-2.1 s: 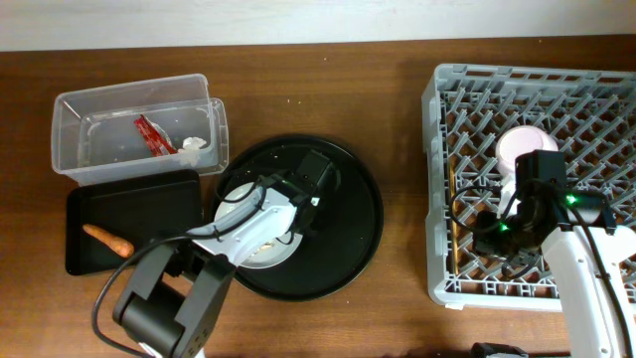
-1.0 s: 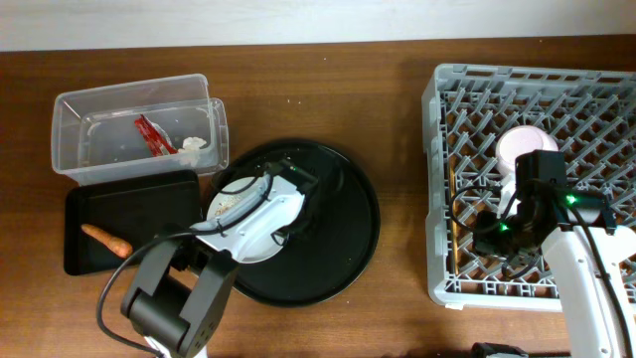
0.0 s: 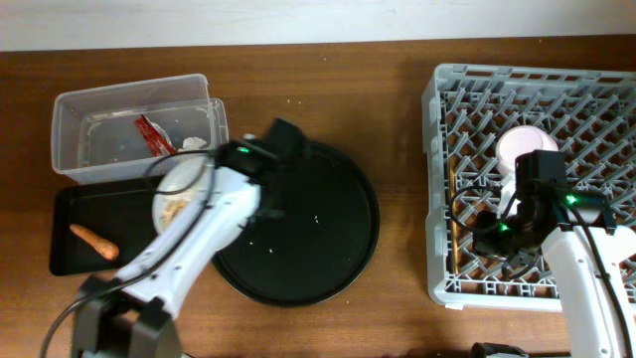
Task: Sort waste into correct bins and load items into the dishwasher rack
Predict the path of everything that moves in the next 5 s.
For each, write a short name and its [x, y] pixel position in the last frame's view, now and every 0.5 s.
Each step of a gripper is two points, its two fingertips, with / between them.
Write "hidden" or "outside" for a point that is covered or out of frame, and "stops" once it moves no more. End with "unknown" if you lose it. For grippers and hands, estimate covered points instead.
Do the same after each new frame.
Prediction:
white plate: [198, 202] [164, 206] [130, 210] [142, 197] [142, 195] [146, 194] [151, 199] [264, 188] [298, 213] [312, 223] [312, 223]
rice and food scraps: [186, 208] [156, 219] [126, 230] [129, 232] [134, 233] stops
robot's left gripper: [248, 206]/[248, 206] [182, 189]/[182, 189] [149, 186]/[149, 186] [156, 174]/[156, 174] [152, 175]/[152, 175] [152, 175]/[152, 175] [155, 180]/[155, 180] [270, 185]/[270, 185] [349, 240]/[349, 240] [300, 211]/[322, 220] [178, 199]/[208, 192]
robot's right gripper: [474, 246]/[489, 251] [474, 246]/[489, 251] [474, 246]/[489, 251] [474, 246]/[489, 251] [474, 246]/[489, 251] [474, 246]/[489, 251] [474, 246]/[489, 250] [474, 246]/[489, 250] [474, 246]/[489, 250] [463, 243]/[493, 252] [388, 196]/[419, 190]

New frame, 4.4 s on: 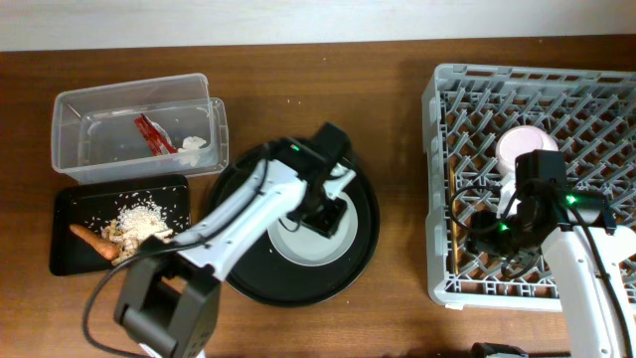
white plate: [312, 223] [312, 223] [311, 223] [322, 213] [348, 190] [500, 124] [493, 153] stops
robot's left gripper: [315, 222]/[336, 232] [196, 196]/[226, 192] [163, 202]/[194, 192] [163, 202]/[194, 192] [163, 202]/[194, 192] [163, 200]/[194, 190] [163, 200]/[194, 190] [163, 200]/[194, 190] [195, 205]/[247, 205] [192, 231]/[243, 230] [172, 249]/[227, 246]
robot's right gripper: [466, 244]/[496, 252] [408, 195]/[440, 191] [348, 211]/[376, 204] [351, 221]/[352, 220] [389, 188]/[389, 188] [555, 143]/[556, 143] [541, 146]/[541, 146] [501, 163]/[537, 168] [434, 189]/[489, 191] [419, 216]/[467, 214] [447, 238]/[500, 232]

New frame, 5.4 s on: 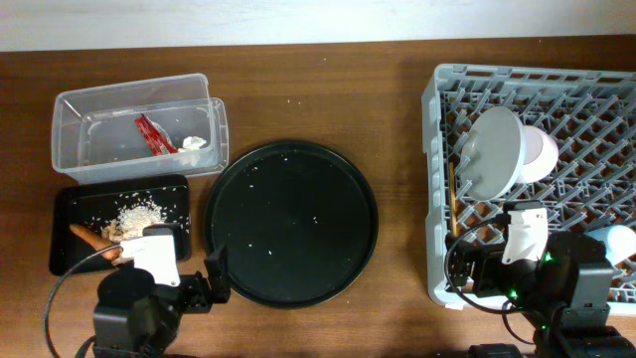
robot's left gripper: [168, 249]/[225, 247] [169, 252]/[225, 250] [169, 253]/[225, 250] [169, 253]/[225, 250] [169, 253]/[225, 250] [169, 253]/[225, 250] [160, 249]/[215, 244] [178, 222]/[232, 228] stops
robot's right gripper: [447, 238]/[500, 232] [456, 241]/[513, 235] [449, 218]/[504, 210] [438, 221]/[491, 212] stops

